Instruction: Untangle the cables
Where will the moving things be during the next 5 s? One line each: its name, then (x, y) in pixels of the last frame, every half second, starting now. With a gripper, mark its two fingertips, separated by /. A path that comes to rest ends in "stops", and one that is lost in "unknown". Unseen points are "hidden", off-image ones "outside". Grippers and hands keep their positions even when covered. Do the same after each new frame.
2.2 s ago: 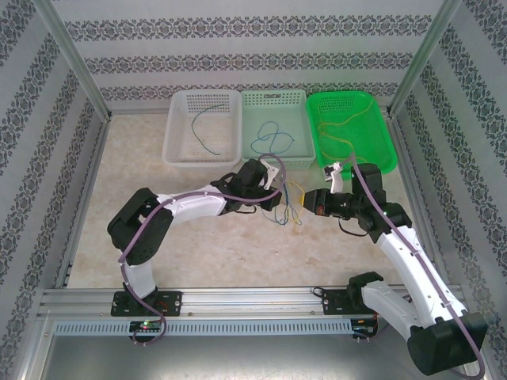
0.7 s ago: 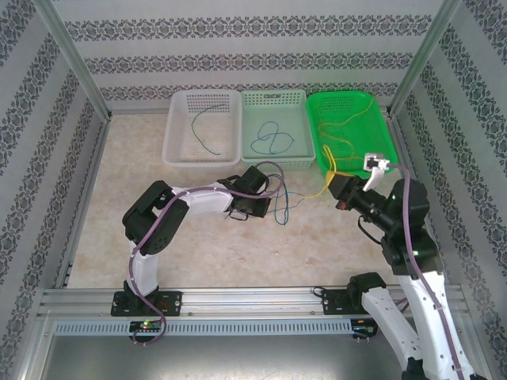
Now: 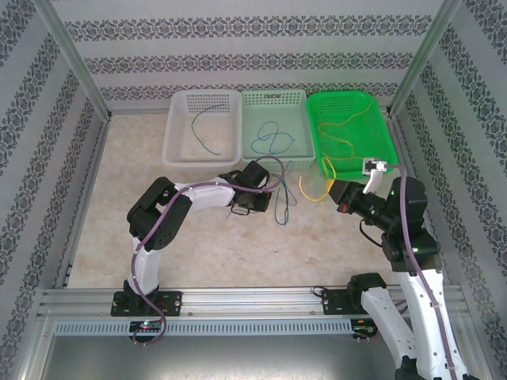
yellow cable: (320, 184) (315, 181) (327, 156) (338, 143) (347, 142) (350, 144) (347, 150) stops
thin blue cable: (280, 189) (288, 189) (290, 189) (291, 189) (291, 189) (291, 189) (290, 190) (285, 192) (281, 194) (278, 195) (276, 195)
robot's left gripper: (263, 205)/(264, 205) (259, 203)/(272, 207) (254, 196)/(270, 201) (249, 201)/(265, 206) (248, 204)/(264, 209) (247, 205)/(263, 209) (248, 201)/(264, 206) (248, 200)/(263, 203) (232, 199)/(248, 200) stops
robot's right gripper: (327, 182)/(327, 182) (325, 179)/(326, 179) (332, 160)/(333, 160) (359, 119)/(360, 119) (366, 98)/(367, 98) (355, 125)/(366, 129) (346, 114)/(370, 123) (293, 178)/(306, 180) (273, 206)/(283, 206) (267, 209)/(273, 209) (272, 205)/(272, 205)

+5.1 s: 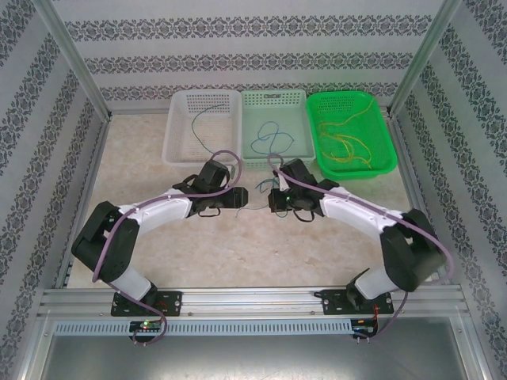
thin blue cable: (276, 195) (276, 207) (275, 206) (275, 206) (276, 203) (272, 195) (272, 184) (272, 172) (272, 155) (273, 119) (273, 104)
green cable: (275, 197) (279, 199) (278, 202) (278, 201) (280, 202) (280, 209) (278, 211) (276, 212) stops
short blue cable: (276, 193) (286, 199) (286, 199) (286, 199) (285, 199) (281, 198) (277, 200) (273, 202) stops
robot's left gripper: (229, 197)/(245, 197) (233, 195)/(248, 196) (245, 201)/(258, 203) (263, 212)/(272, 217) (272, 219)/(272, 219) (261, 206)/(262, 207) (260, 182)/(260, 182) (264, 154)/(264, 154) (259, 123)/(259, 124) (266, 71)/(267, 71) (264, 70)/(265, 70)
robot's right gripper: (272, 202)/(272, 202) (277, 202)/(278, 202) (274, 207)/(275, 207) (274, 204)/(274, 204) (275, 203)/(276, 203) (284, 218)/(288, 218) (285, 220)/(297, 221) (287, 209)/(304, 210) stops

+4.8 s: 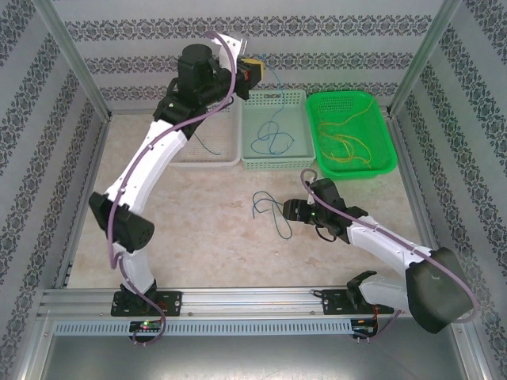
thin blue cable: (273, 97) (272, 113) (271, 129) (267, 130) stops
green cable: (274, 213) (274, 213) (274, 213) (274, 213) (274, 213) (274, 213) (274, 202) (275, 194) stops
short blue cable: (269, 203) (269, 203) (269, 203) (269, 203) (269, 203) (269, 203) (267, 201) (261, 208) stops
white basket: (203, 128) (203, 128) (203, 128) (193, 129) stops
robot's left gripper: (261, 65)/(262, 66) (268, 89)/(269, 89) (259, 132)/(268, 133) (253, 137)/(275, 140) (244, 137)/(268, 141) (231, 157)/(255, 159) (226, 162)/(249, 164) (246, 171)/(265, 181) (239, 171)/(259, 185) (238, 168)/(257, 189) (251, 174)/(265, 199)
robot's right gripper: (286, 208)/(304, 211) (290, 208)/(308, 210) (293, 208)/(312, 211) (297, 212)/(313, 215) (277, 224)/(292, 223) (270, 227)/(279, 224) (273, 208)/(274, 207) (281, 196)/(281, 196) (279, 198)/(279, 198) stops

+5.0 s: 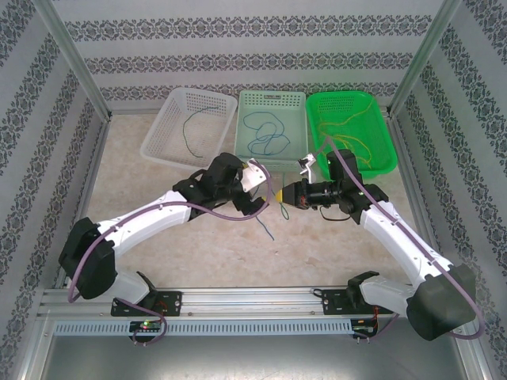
green cable: (276, 192) (277, 196) (278, 196) (273, 183) (268, 170) (248, 135) (212, 106) (202, 126) (204, 136) (200, 146) (200, 146)
robot's left gripper: (251, 174)/(265, 199) (257, 180)/(262, 189) (250, 171)/(251, 171) (239, 161)/(239, 161) (236, 153)/(236, 152) (207, 128)/(207, 128) (170, 116)/(171, 116) (168, 134)/(168, 133) (174, 144)/(175, 144) (164, 145)/(182, 131) (153, 148)/(174, 134)
robot's right gripper: (276, 198)/(276, 198) (277, 201)/(277, 202) (284, 201)/(284, 201) (302, 196)/(302, 196) (311, 192)/(311, 192) (278, 161)/(300, 163) (282, 168)/(303, 170) (288, 180)/(308, 183) (288, 189)/(308, 193) (275, 207)/(289, 207) (254, 225)/(265, 221)

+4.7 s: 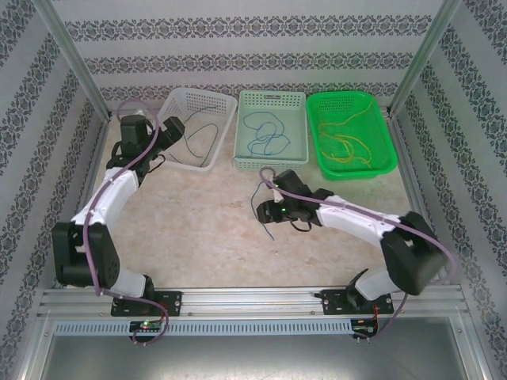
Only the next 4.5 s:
short blue cable: (259, 211) (259, 211) (264, 188) (270, 160) (275, 138) (276, 137) (276, 136) (281, 138) stops
robot's left gripper: (158, 140)/(178, 125) (153, 154)/(175, 140) (152, 154)/(173, 141) (153, 161)/(174, 148) (155, 166)/(176, 153) (156, 169)/(177, 156) (156, 170)/(177, 156) (138, 174)/(164, 162) (134, 188)/(162, 183) (149, 179)/(177, 180)
robot's right gripper: (261, 214)/(274, 212) (256, 229)/(266, 224) (261, 225)/(262, 225) (262, 175)/(262, 174) (272, 142)/(273, 142) (273, 144)/(274, 144) (269, 139)/(284, 142) (292, 151)/(318, 149) (327, 179)/(355, 178) (326, 174)/(354, 174)

